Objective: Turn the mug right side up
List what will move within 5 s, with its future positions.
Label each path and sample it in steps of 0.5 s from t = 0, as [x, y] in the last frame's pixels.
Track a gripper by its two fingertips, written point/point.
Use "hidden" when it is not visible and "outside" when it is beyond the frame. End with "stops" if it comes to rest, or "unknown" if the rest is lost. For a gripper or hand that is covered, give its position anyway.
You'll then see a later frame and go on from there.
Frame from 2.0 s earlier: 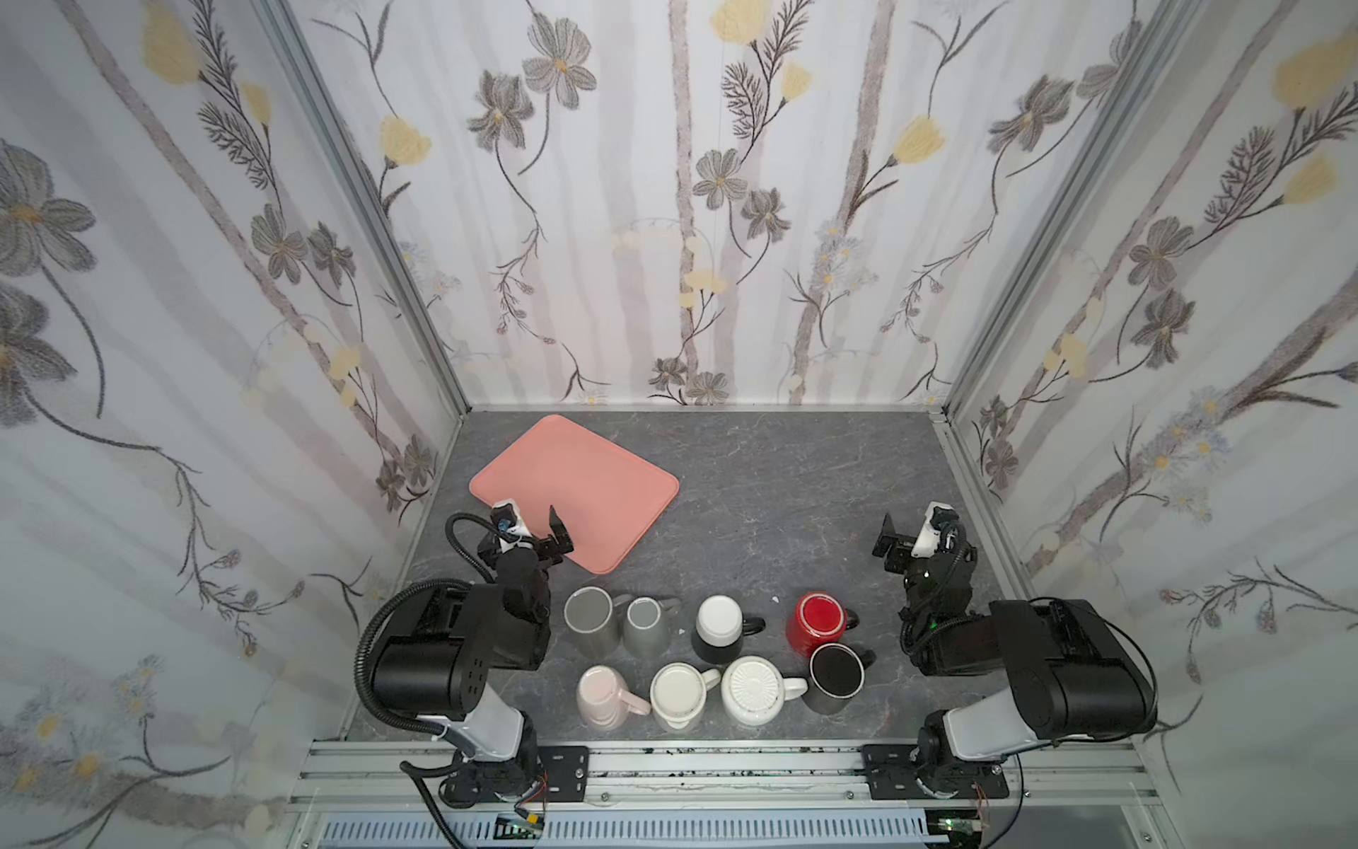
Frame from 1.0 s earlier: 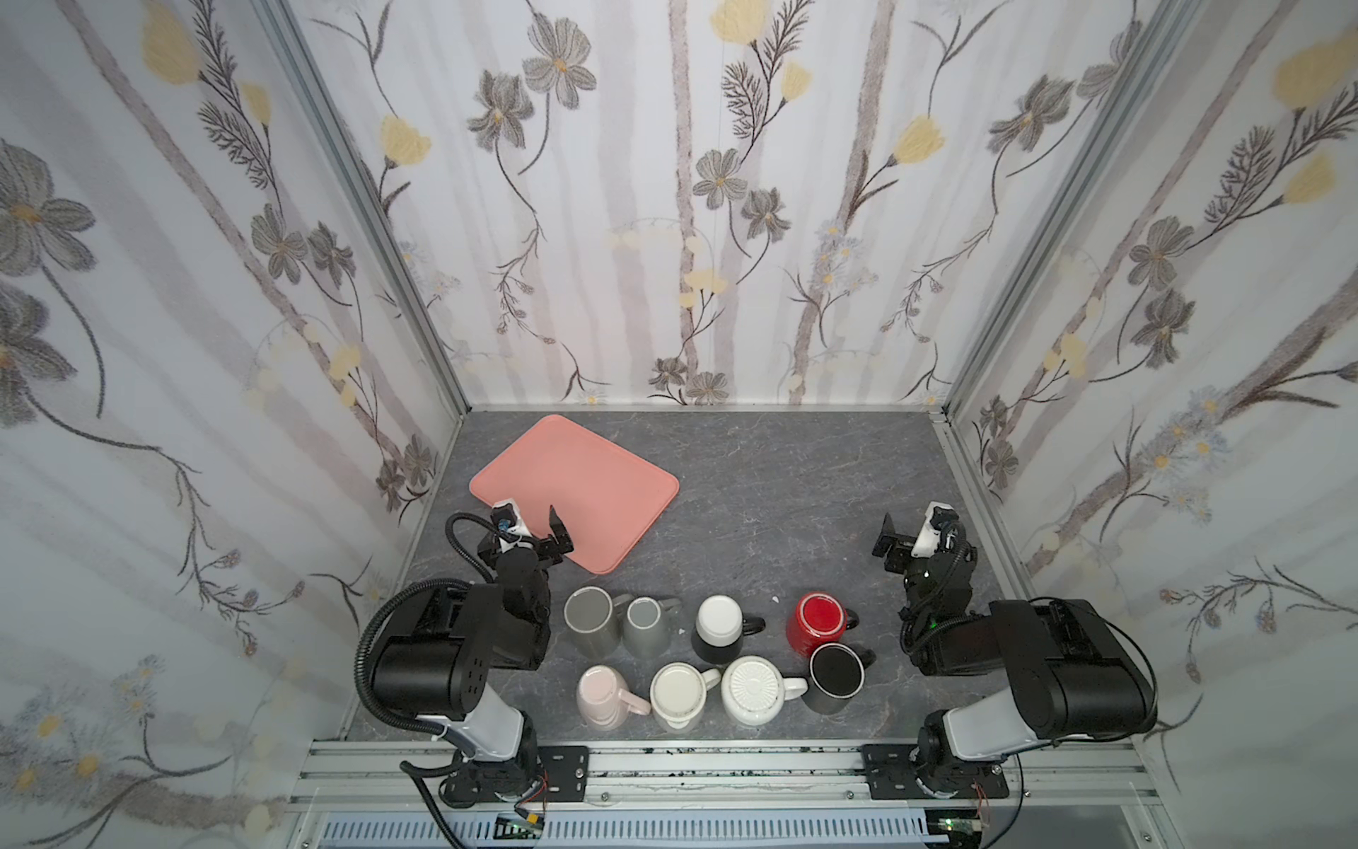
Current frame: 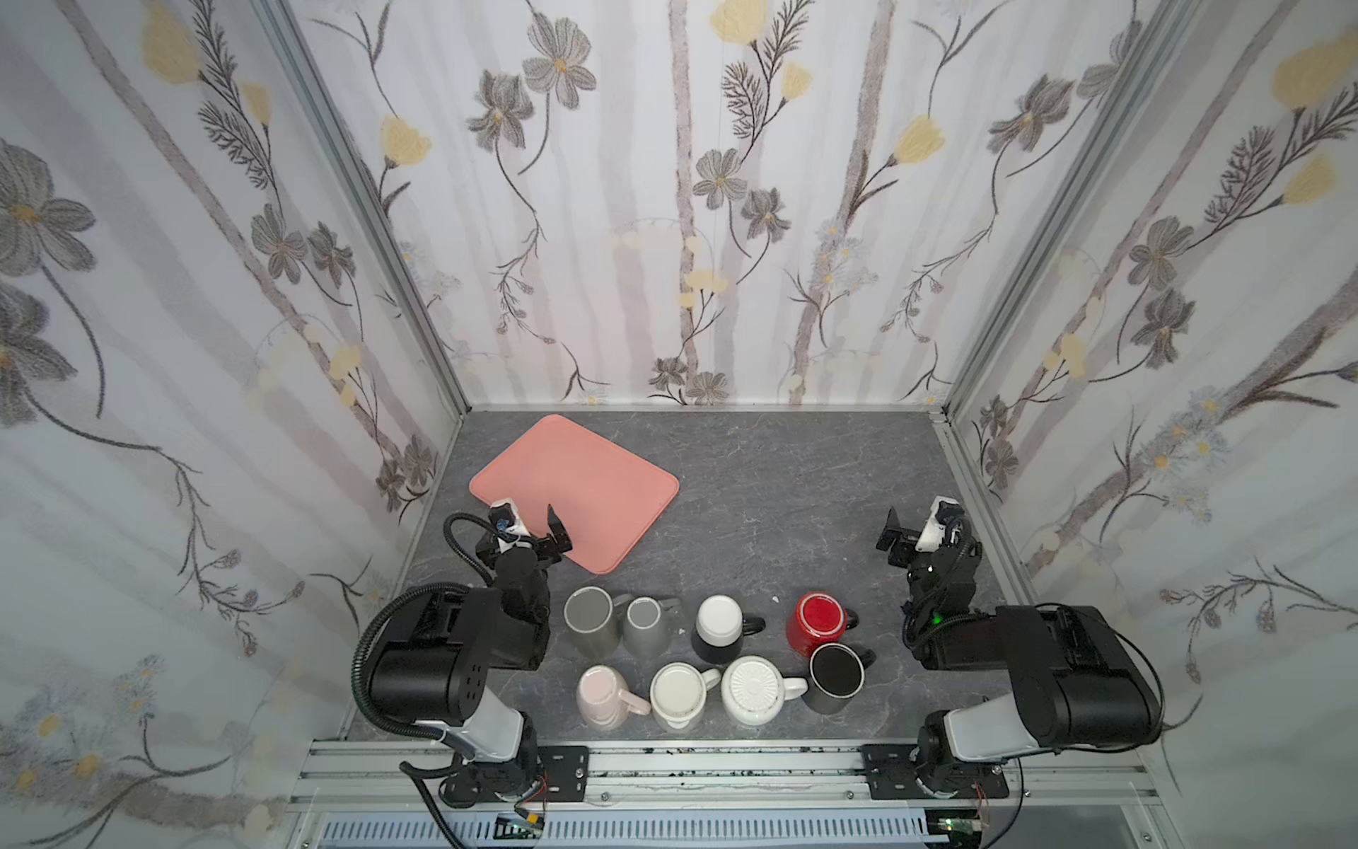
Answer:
red mug: [819, 624] [819, 624] [819, 624] [819, 624] [819, 624] [818, 624] [817, 624] [798, 616] [785, 606] stops
robot's left gripper: [494, 524]/[547, 508] [483, 519]/[538, 500] [430, 504]/[460, 458] [477, 505]/[489, 476] [603, 494]/[632, 480] [617, 514]/[652, 503] [614, 516]/[652, 505] [611, 517]/[650, 506] [602, 514]/[644, 501] [588, 516]/[631, 502] [588, 523]/[631, 510]
robot's right gripper: [897, 503]/[949, 515] [931, 471]/[975, 501] [872, 476]/[907, 498] [834, 507]/[874, 516] [813, 553]/[857, 558] [821, 592]/[865, 607] [808, 608]/[849, 621] [776, 607]/[813, 621] [760, 559]/[801, 569] [673, 498]/[709, 505] [656, 492]/[684, 498]

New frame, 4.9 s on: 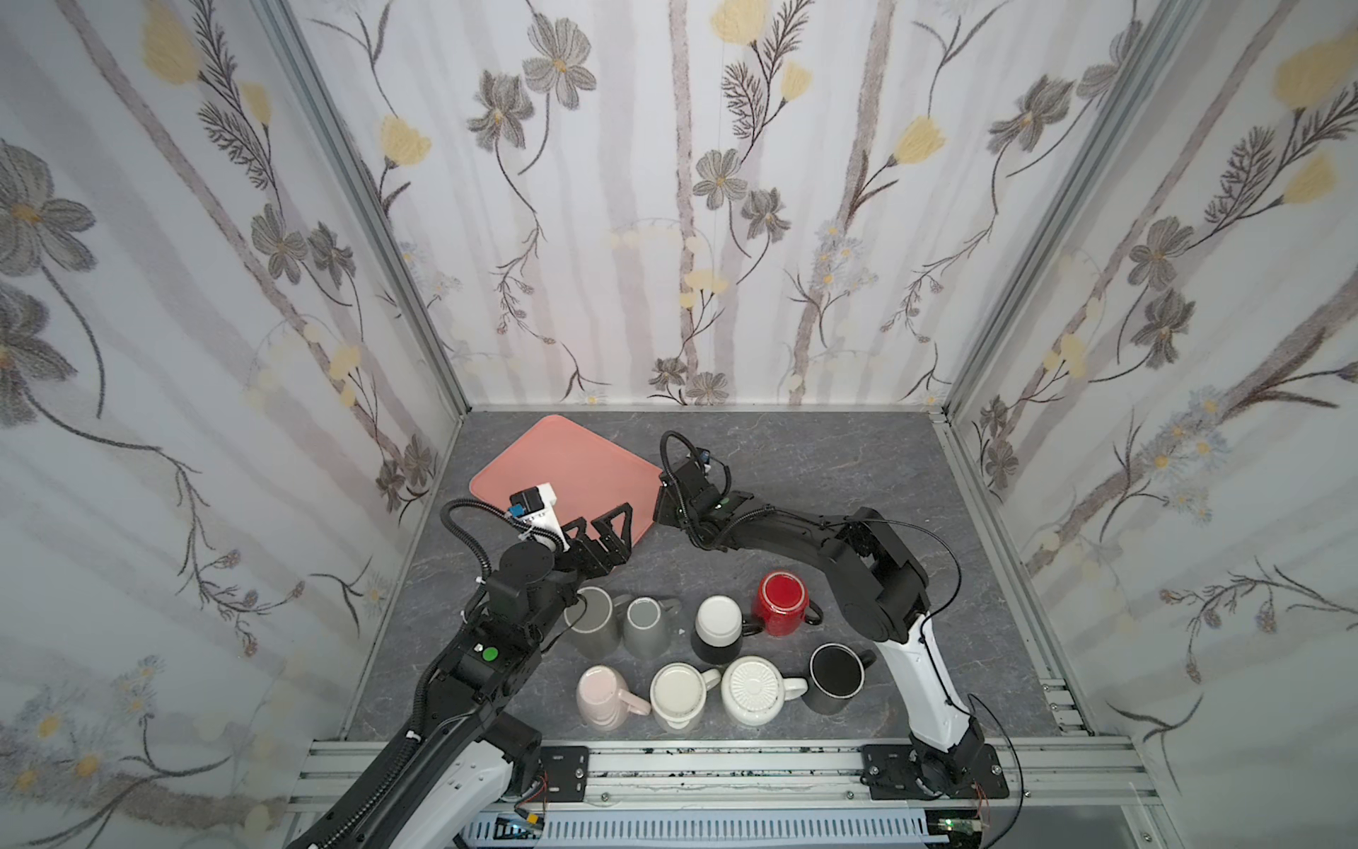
pink tray: [575, 492] [571, 492] [597, 503] [664, 510] [701, 517] [713, 517] stops
robot's right gripper: [659, 492]/[688, 498] [650, 487]/[672, 492] [681, 479]/[684, 479] [755, 451]/[755, 451] [783, 458]/[783, 458] [797, 460]/[797, 460] [796, 457]/[796, 457] [791, 446]/[818, 448] [787, 521]/[822, 523] [784, 583]/[820, 579] [771, 598]/[816, 586]

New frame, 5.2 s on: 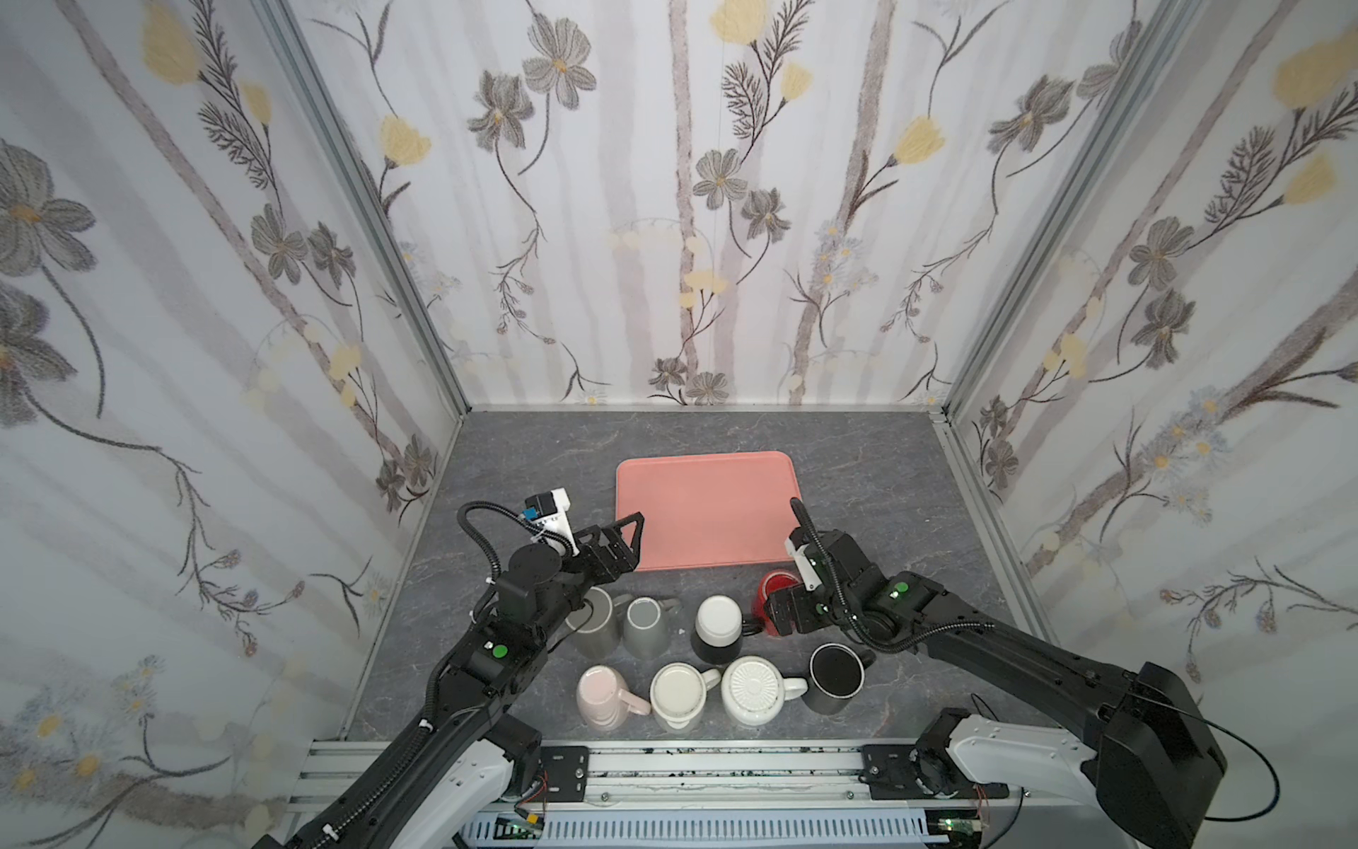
red mug: [781, 605] [770, 605] [770, 604] [767, 600] [765, 594] [771, 579] [717, 487] [683, 477] [652, 467] [663, 461] [666, 455]
robot's left gripper: [601, 528]/[641, 517] [600, 529]/[641, 517] [601, 531]/[642, 519] [600, 530]/[641, 518] [601, 529]/[642, 517] [604, 528]/[644, 516] [634, 518]/[660, 515] [644, 512]/[653, 516] [644, 507]/[648, 510] [642, 502]/[644, 502] [646, 485]/[650, 485]
robot's right gripper: [766, 602]/[811, 588] [763, 608]/[796, 594] [778, 616]/[803, 606] [777, 613]/[791, 606] [778, 608]/[786, 604] [788, 597]/[791, 596] [730, 512]/[733, 511] [675, 490]/[676, 489] [663, 509]/[663, 508] [661, 509]/[662, 507] [727, 518]/[736, 509]

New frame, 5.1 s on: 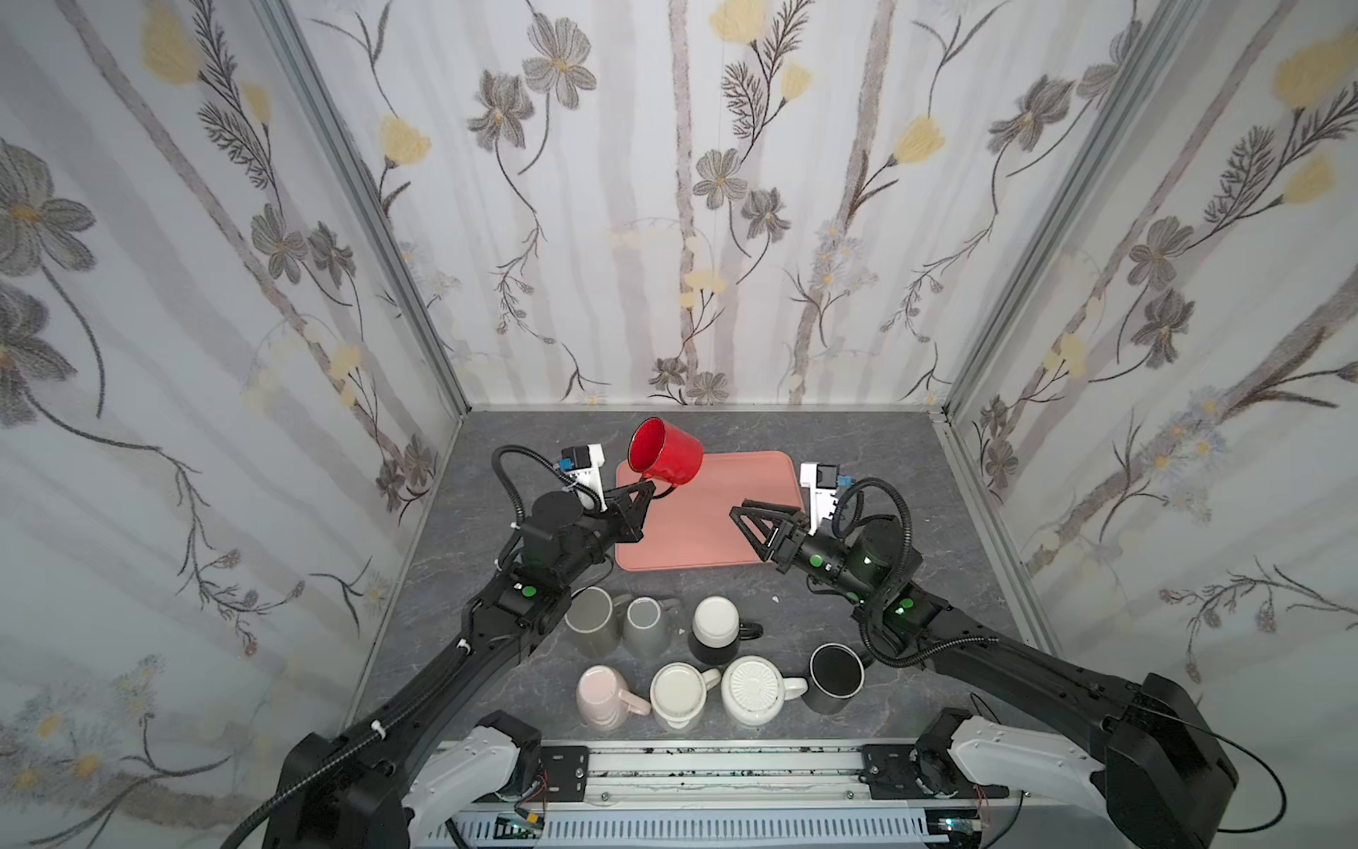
red mug: [666, 454] [654, 461] [646, 460] stops
robot's left gripper: [646, 485]/[651, 484] [645, 481]/[650, 481] [640, 481]/[646, 481] [632, 482]/[637, 482] [617, 476]/[646, 475] [618, 470]/[667, 461] [620, 504]/[662, 495] [611, 510]/[654, 501] [608, 514]/[650, 505] stops
robot's right gripper: [737, 518]/[746, 509] [782, 517]/[792, 511] [802, 516]/[812, 512] [802, 518]/[812, 514] [794, 524]/[807, 520] [748, 593]/[776, 578] [705, 634]/[745, 600] [704, 610]/[738, 588] [715, 577]/[755, 557] [749, 621]/[774, 603] [749, 630]/[765, 617]

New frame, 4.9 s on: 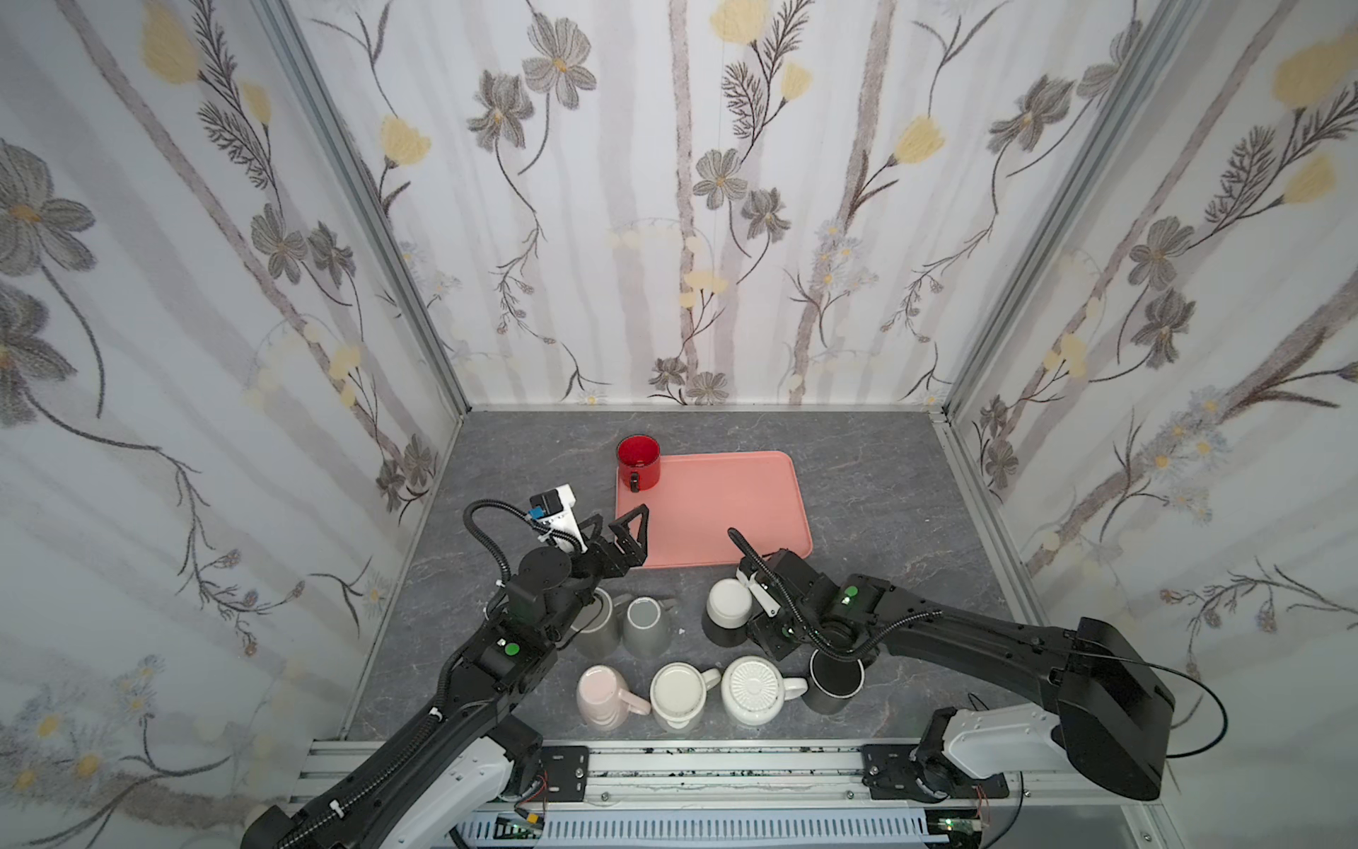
black mug with white base: [730, 616] [732, 613] [738, 594] [739, 555] [727, 478] [690, 460] [662, 477] [664, 469] [665, 466] [683, 456] [687, 450]
robot's left gripper: [602, 518]/[645, 509] [602, 519]/[646, 509] [603, 519]/[647, 510] [606, 517]/[647, 509] [636, 511]/[664, 513] [657, 510]/[666, 520] [658, 509]/[663, 517] [655, 507]/[656, 510] [654, 503]/[656, 505] [677, 481]/[683, 481] [687, 474]/[692, 474]
robot's right gripper: [750, 629]/[767, 616] [743, 628]/[755, 619] [749, 620]/[752, 618] [754, 580]/[757, 578] [733, 503]/[736, 501] [693, 507]/[694, 504] [669, 529]/[669, 525] [665, 524]/[665, 521] [700, 539]/[703, 519] [762, 528]/[779, 514] [798, 530]/[820, 521]

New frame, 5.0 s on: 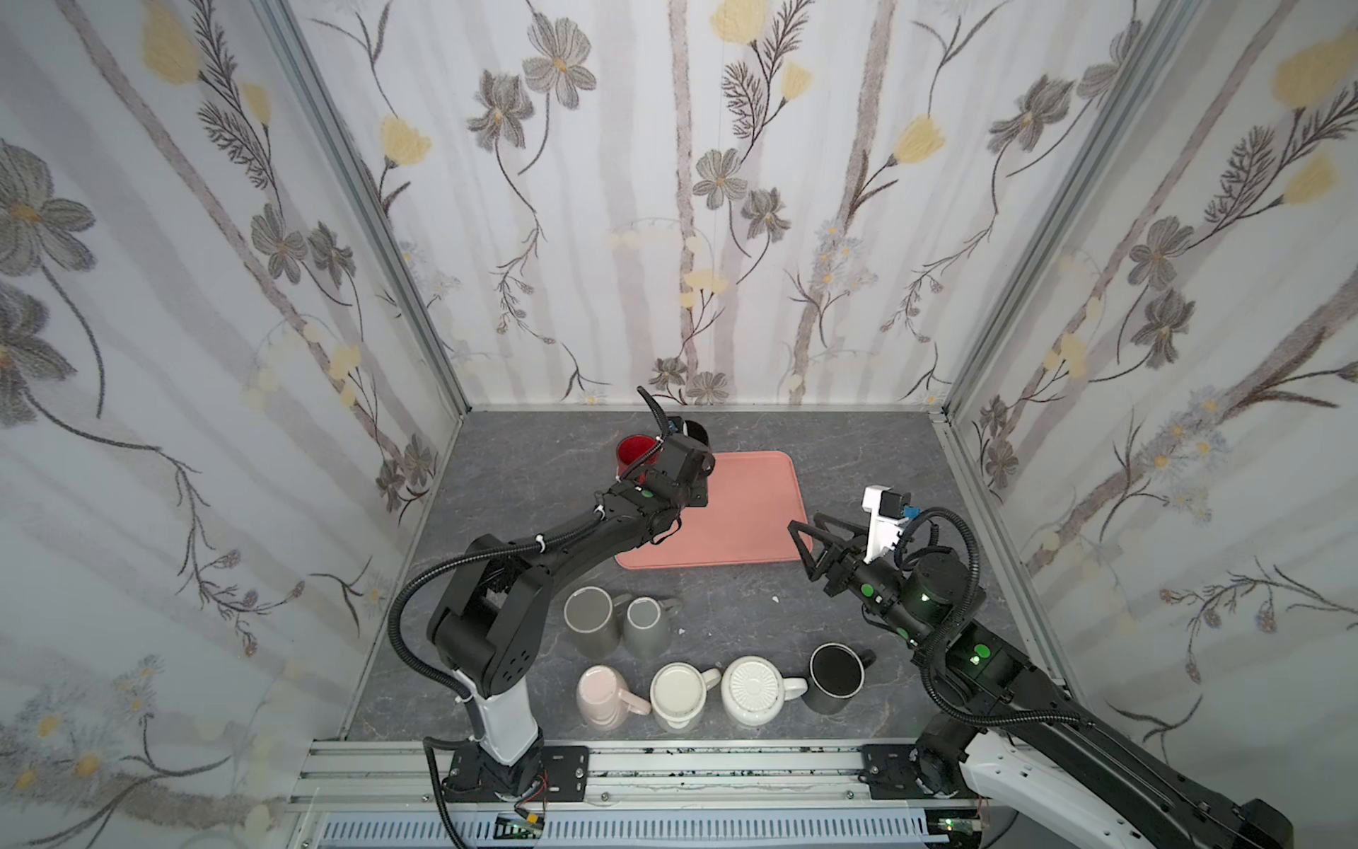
black mug with white rim: [836, 677] [836, 677] [836, 677] [836, 677] [836, 677] [836, 677] [836, 677] [836, 677] [836, 675] [810, 638] [773, 597]
robot's left gripper: [686, 474]/[691, 474] [689, 477]/[694, 477] [683, 474]/[688, 474] [675, 471]/[695, 472] [673, 447]/[716, 443] [641, 488]/[692, 482] [622, 520]/[670, 515] [619, 530]/[666, 524] [613, 528]/[659, 521] stops
robot's right gripper: [796, 530]/[818, 521] [814, 530]/[837, 522] [818, 530]/[842, 523] [819, 530]/[844, 523] [800, 539]/[829, 530] [741, 592]/[766, 569] [748, 611]/[789, 593] [810, 662]/[855, 655] [821, 693]/[861, 690] [796, 655]/[827, 654] [759, 600]/[794, 595]

